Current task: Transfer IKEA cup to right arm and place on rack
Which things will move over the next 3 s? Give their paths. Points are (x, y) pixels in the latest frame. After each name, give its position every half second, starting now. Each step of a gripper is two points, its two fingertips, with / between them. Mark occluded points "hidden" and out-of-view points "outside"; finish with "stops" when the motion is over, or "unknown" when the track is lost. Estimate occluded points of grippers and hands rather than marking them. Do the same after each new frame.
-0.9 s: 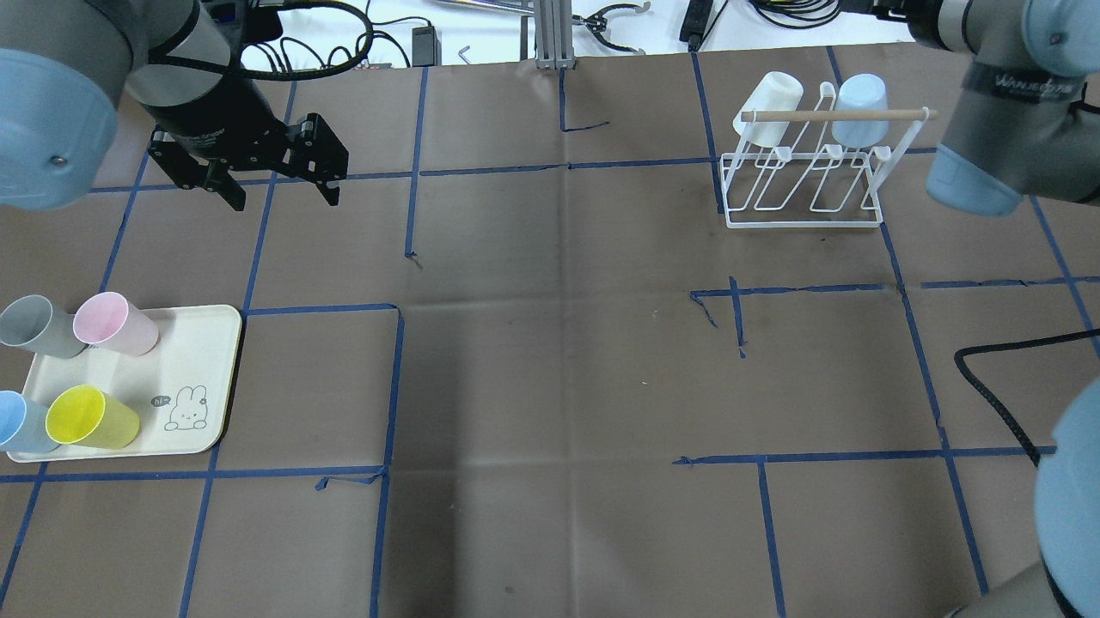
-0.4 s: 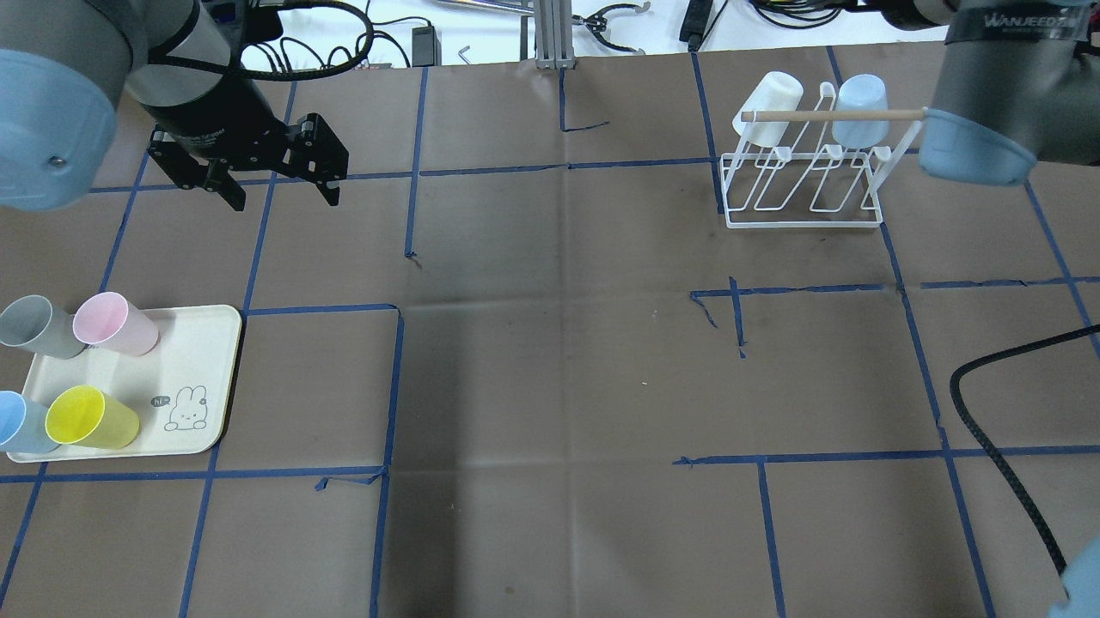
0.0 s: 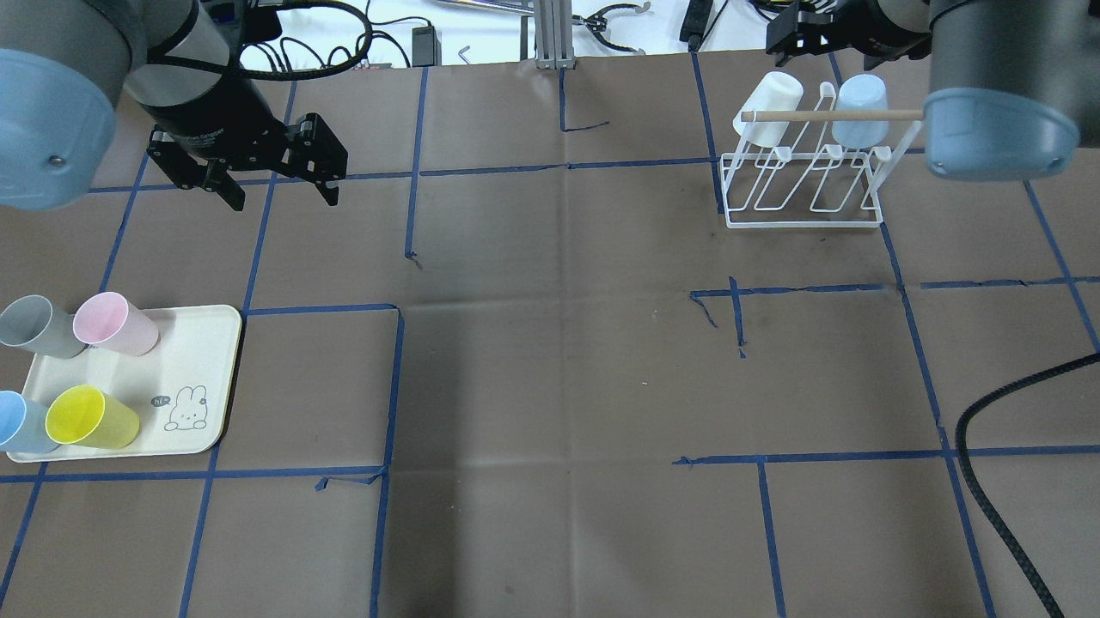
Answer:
robot's right gripper: (781, 57)/(862, 62) (765, 145)/(854, 151) (758, 187)/(850, 193) (746, 194)/(840, 195) stops

